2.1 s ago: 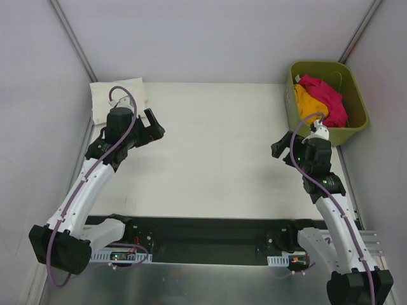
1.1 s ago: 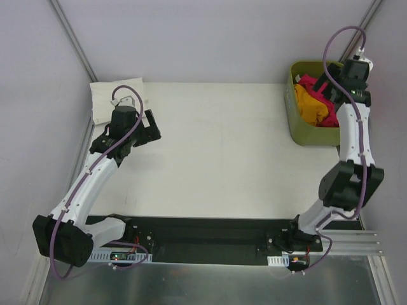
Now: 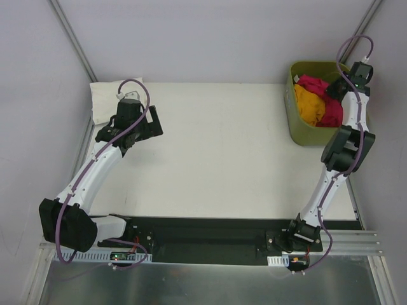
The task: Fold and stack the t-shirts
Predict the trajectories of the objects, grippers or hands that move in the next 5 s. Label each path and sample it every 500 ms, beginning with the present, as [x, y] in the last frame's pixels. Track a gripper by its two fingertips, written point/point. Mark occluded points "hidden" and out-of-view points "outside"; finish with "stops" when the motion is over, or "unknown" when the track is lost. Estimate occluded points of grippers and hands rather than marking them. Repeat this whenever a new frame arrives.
magenta t-shirt: [325, 100] [321, 80] [269, 93] [209, 157] [207, 176] [207, 172] [209, 160] [214, 149] stops
robot's left gripper: [137, 134]/[160, 128] [139, 133]/[161, 127] [137, 139]/[159, 132] [135, 143]/[156, 135] [138, 157]/[159, 149] [140, 174]/[160, 165] [143, 177]/[163, 168] [161, 185]/[175, 177] [181, 179]/[182, 179] [179, 176]/[179, 176] [172, 170]/[173, 170]
robot's right gripper: [326, 91]/[326, 91] [350, 44]/[350, 44] [291, 40]/[291, 40] [241, 82]/[243, 82] [242, 134]/[263, 135] [194, 182]/[213, 176] [201, 147]/[219, 149] [206, 145]/[226, 146] [204, 155]/[222, 154] [203, 157]/[209, 156] [221, 150]/[221, 150]

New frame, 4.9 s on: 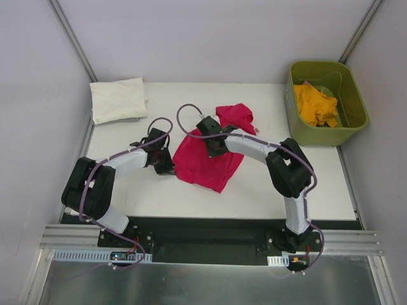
magenta t-shirt: [214, 149] [207, 147] [227, 137] [222, 166] [213, 171] [217, 169] [221, 166] stops
robot's left gripper: [174, 172]/[175, 172] [153, 137]/[153, 137] [98, 109]/[99, 109] [74, 124]/[74, 125] [141, 98]/[142, 98] [152, 129]/[152, 129] [153, 134]/[153, 133] [151, 145]/[151, 144] [140, 160]/[159, 150] [153, 146]/[172, 137] [156, 148]/[174, 139]
robot's right gripper: [215, 154]/[215, 154] [274, 113]/[274, 113] [353, 87]/[353, 87] [395, 112]/[395, 112] [298, 79]/[298, 79] [267, 109]/[267, 109] [270, 111]/[270, 111] [277, 127]/[277, 127] [273, 154]/[291, 153] [250, 136]/[270, 138] [247, 127]/[265, 129]

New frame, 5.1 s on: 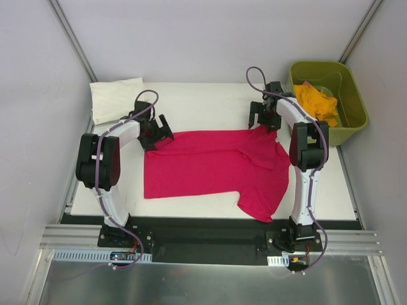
magenta t-shirt: [223, 165] [220, 167] [215, 168] [215, 168] [214, 164] [213, 158] stops
robot's left gripper: [155, 149]/[172, 139] [148, 155]/[165, 144] [145, 153]/[162, 143] [152, 166]/[170, 156] [152, 159]/[168, 148] [150, 151]/[167, 140] [135, 170]/[153, 157] [133, 194]/[140, 187] [136, 188]/[137, 187] [139, 186]/[139, 186] [139, 185]/[140, 185]
robot's right gripper: [250, 128]/[268, 131] [257, 126]/[276, 129] [251, 118]/[270, 119] [242, 145]/[261, 146] [238, 152]/[257, 155] [238, 144]/[256, 150] [245, 143]/[266, 148] [259, 162]/[280, 167] [255, 177]/[277, 179] [243, 210]/[259, 207] [254, 207]/[254, 207]

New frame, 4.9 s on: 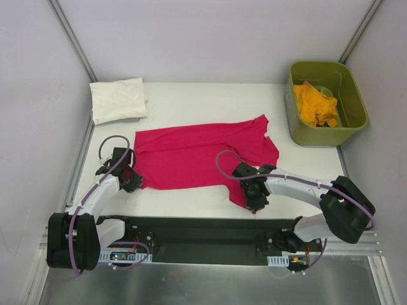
magenta t-shirt: [212, 159] [208, 154] [206, 148] [207, 146] [208, 146] [208, 146] [208, 146] [207, 146] [206, 149] stops
robot's left gripper: [139, 186]/[139, 185] [140, 178]/[140, 178] [139, 167]/[140, 166] [134, 161]/[140, 155] [133, 158]/[148, 142] [138, 158]/[152, 142] [142, 149]/[157, 134] [156, 149]/[171, 135] [183, 180]/[200, 169] [203, 174]/[221, 166] [178, 177]/[197, 168]
robot's right gripper: [253, 211]/[254, 210] [250, 170]/[251, 170] [252, 134]/[253, 134] [248, 123]/[255, 123] [238, 131]/[257, 133] [216, 129]/[233, 131] [221, 135]/[239, 136] [229, 150]/[248, 153] [222, 119]/[239, 123] [220, 118]/[236, 120] [228, 134]/[245, 133]

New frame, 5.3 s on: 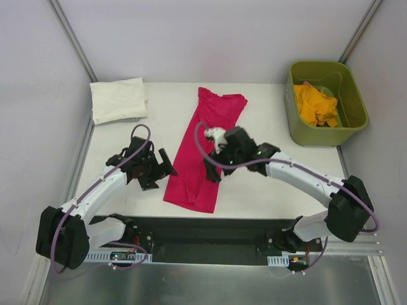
magenta t-shirt: [205, 151] [205, 151] [205, 151] [206, 153] [208, 148] [209, 139] [209, 134] stops
robot's left gripper: [159, 185]/[177, 174] [161, 199]/[171, 194] [170, 199]/[170, 199] [169, 201]/[169, 201] [171, 189]/[171, 189] [180, 153]/[180, 153] [186, 135]/[186, 134] [182, 135]/[199, 126] [162, 159]/[180, 150] [167, 163]/[178, 156] [176, 156]/[176, 156]
robot's right gripper: [208, 177]/[222, 164] [202, 222]/[209, 207] [206, 214]/[208, 208] [208, 215]/[208, 215] [213, 205]/[213, 205] [216, 161]/[216, 161] [226, 139]/[226, 139] [221, 137]/[237, 129] [214, 170]/[229, 159] [205, 181]/[216, 167] [211, 178]/[217, 170]

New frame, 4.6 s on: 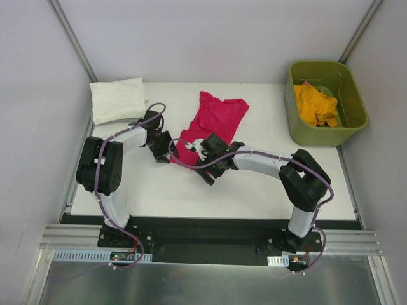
magenta t-shirt: [209, 133] [210, 134] [206, 153] [201, 171] [206, 166] [214, 161] [217, 159] [218, 159] [218, 159] [218, 158] [218, 166]
robot's left gripper: [170, 161]/[179, 156] [175, 156]/[176, 156] [163, 171]/[163, 171] [156, 166]/[157, 165] [176, 141]/[177, 141] [205, 124]/[206, 124] [200, 130]/[217, 123] [177, 154]/[196, 147] [164, 159]/[183, 151] [186, 140]/[204, 134] [189, 170]/[207, 163]
robot's right gripper: [207, 181]/[218, 168] [215, 173]/[216, 172] [206, 197]/[206, 197] [202, 203]/[202, 203] [224, 177]/[224, 177] [245, 163]/[246, 163] [243, 163]/[261, 166] [212, 150]/[228, 150] [207, 122]/[223, 122] [224, 142]/[242, 140] [224, 159]/[242, 161]

